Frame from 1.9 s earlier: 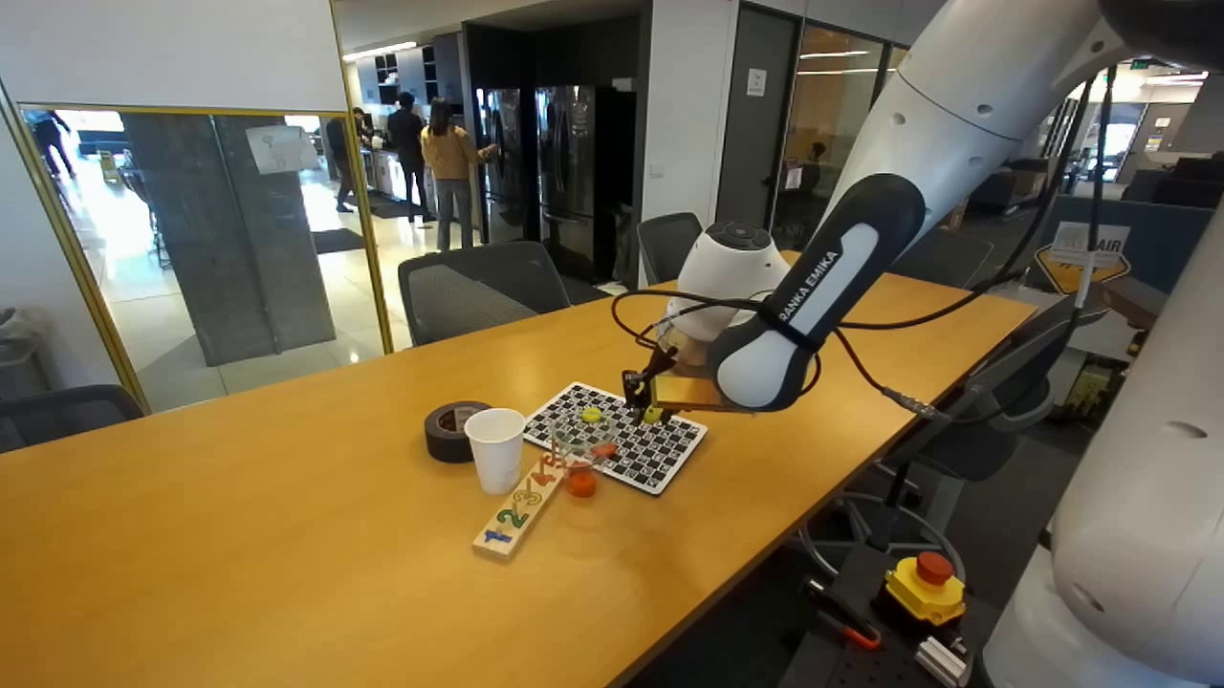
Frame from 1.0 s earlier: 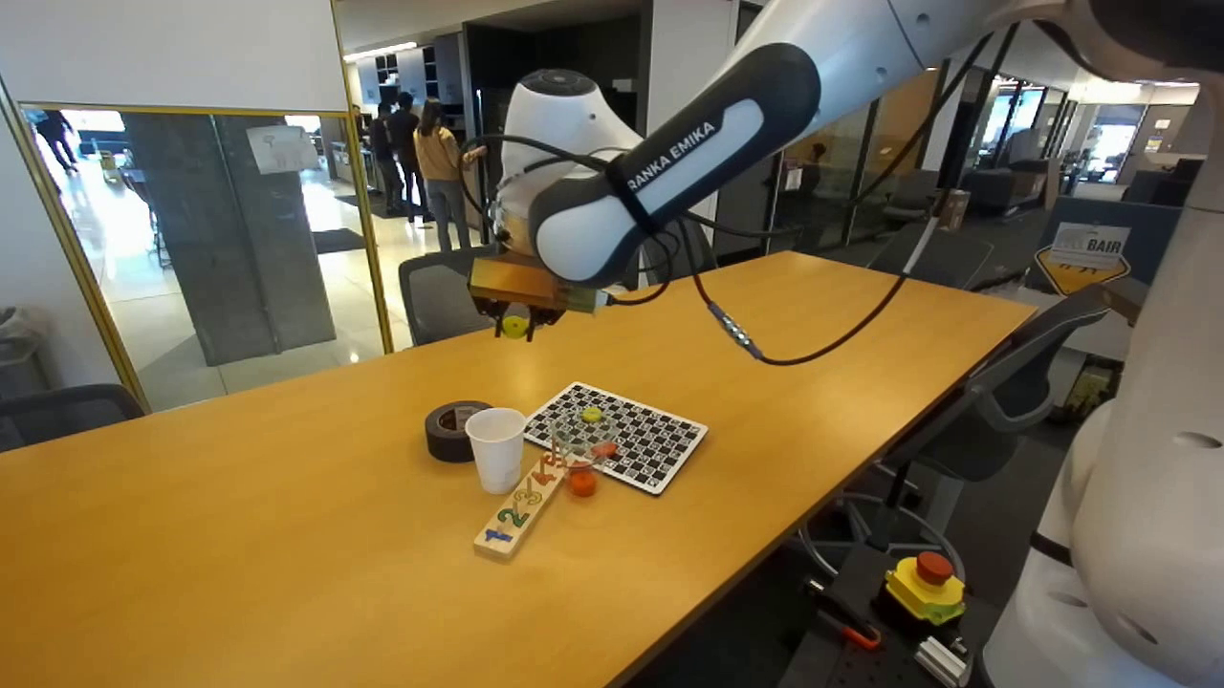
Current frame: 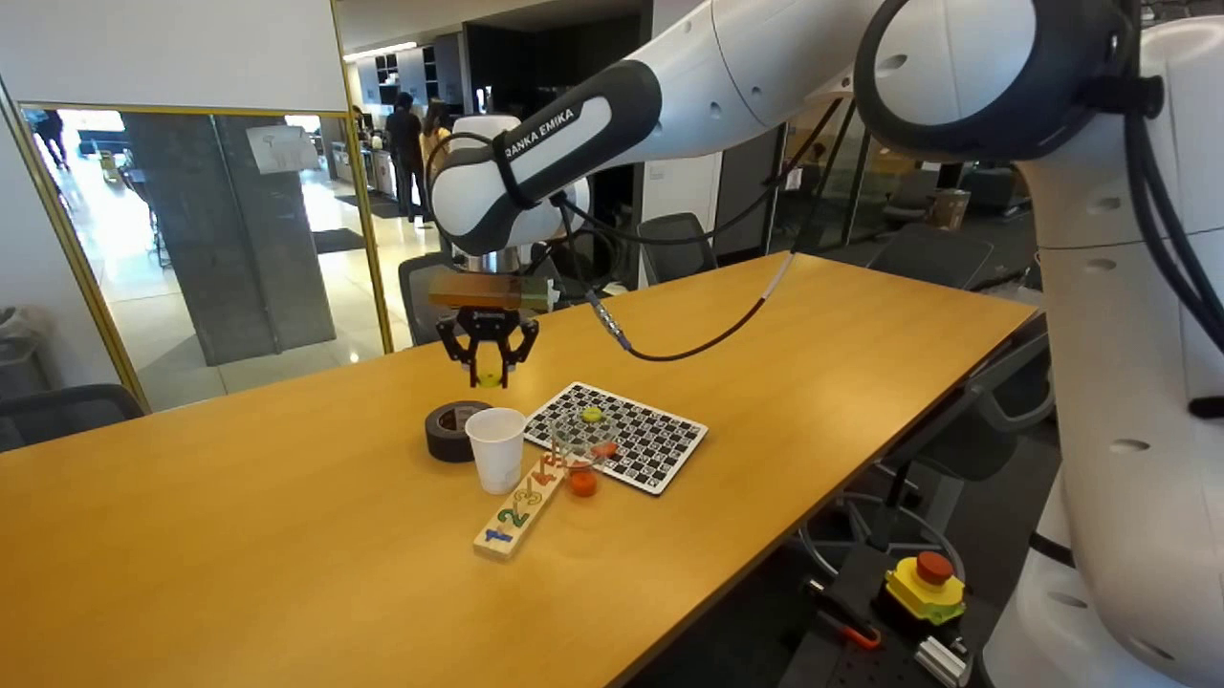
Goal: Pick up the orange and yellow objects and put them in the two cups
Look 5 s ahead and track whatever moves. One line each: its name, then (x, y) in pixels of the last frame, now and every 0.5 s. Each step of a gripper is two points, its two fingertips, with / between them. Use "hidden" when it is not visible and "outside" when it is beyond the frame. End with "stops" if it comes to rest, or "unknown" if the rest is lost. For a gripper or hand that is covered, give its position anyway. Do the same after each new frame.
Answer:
yellow ring: (488, 378) (490, 400) (492, 421) (493, 436) hidden hidden hidden hidden hidden hidden hidden
gripper: (504, 384)/(478, 384) (506, 400)/(480, 401) (506, 410)/(480, 411) (518, 404)/(473, 406) (542, 377)/(485, 377) (585, 381)/(532, 375) (614, 413)/(563, 405) (627, 440)/(576, 431) stops

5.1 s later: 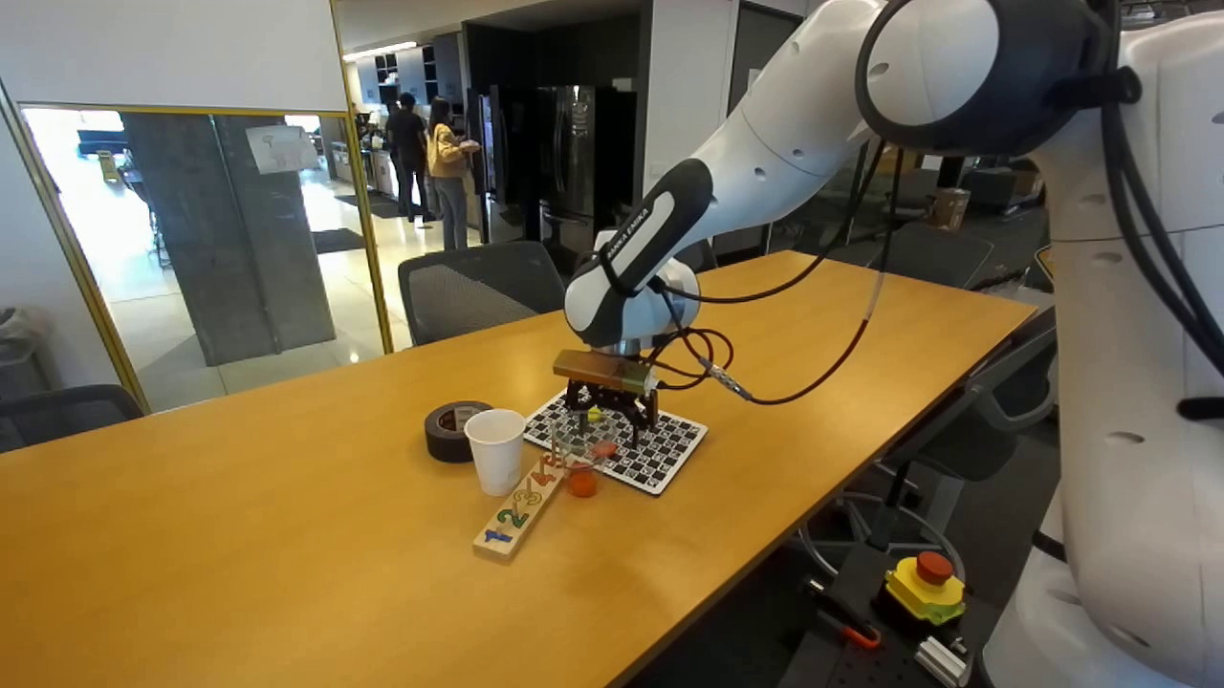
orange ring: (604, 449) (604, 449) (604, 449) (607, 448) (612, 436) (604, 402) (586, 397) (577, 421) (580, 457) (581, 472) (581, 472)
gripper: (634, 447)/(586, 435) (633, 457)/(584, 446) (630, 456)/(585, 445) (618, 457)/(596, 452) (624, 443)/(603, 438) (612, 406)/(590, 400) (594, 402)/(570, 395) (595, 423)/(569, 417) (605, 431)/(577, 426) (613, 421)/(557, 411) (610, 401)/(561, 387)

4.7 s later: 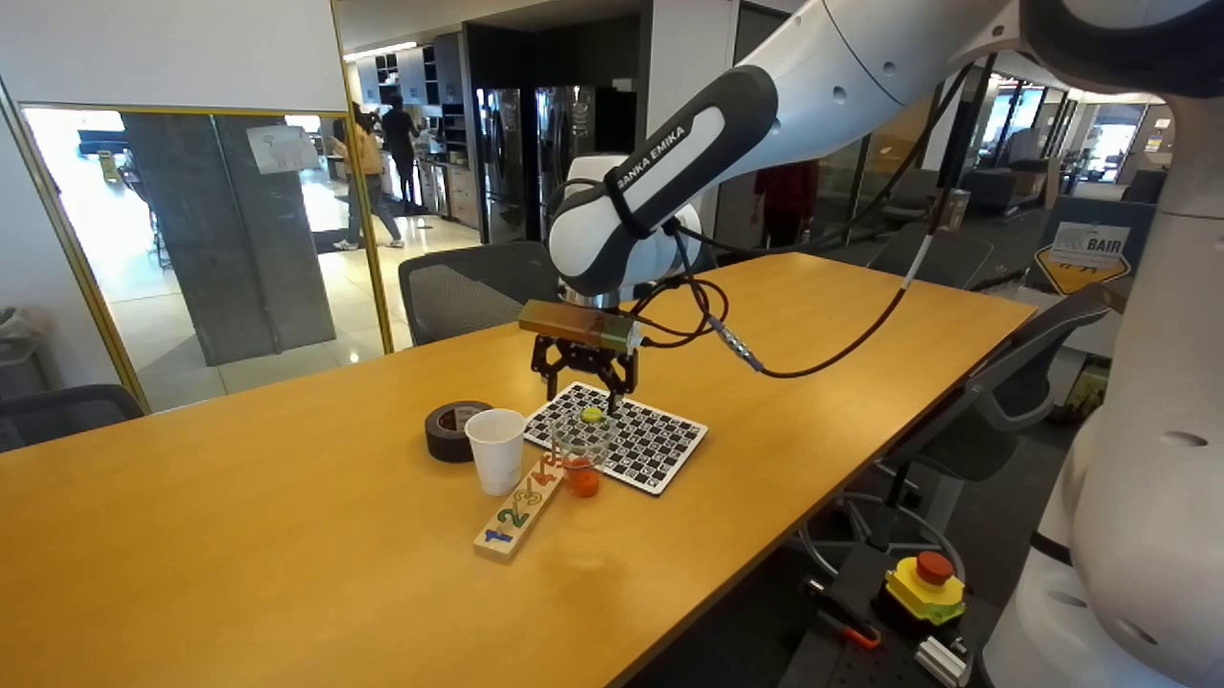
yellow ring: (591, 415) (591, 415) (591, 415) (591, 415) (591, 415) (590, 414) (586, 409) (558, 382) (514, 385) (492, 403) hidden
gripper: (609, 412)/(555, 400) (613, 405)/(565, 391) (613, 417)/(569, 405) (615, 414)/(572, 404) (613, 418)/(572, 408) (605, 419)/(580, 413) (600, 413)/(582, 408) (574, 383)/(554, 377) (526, 384)/(503, 378) (507, 405)/(482, 399) (516, 419)/(487, 414)

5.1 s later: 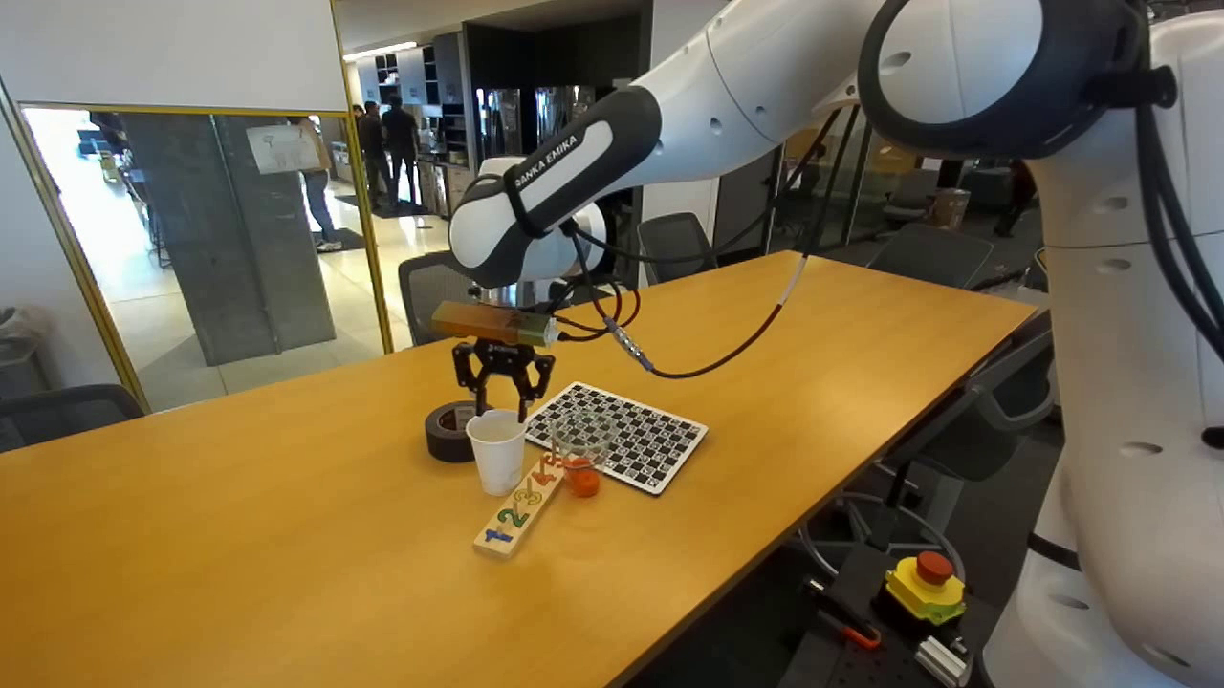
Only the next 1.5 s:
gripper: (522, 419)/(484, 414) (545, 398)/(482, 395) (613, 379)/(541, 391) (706, 408)/(645, 438)

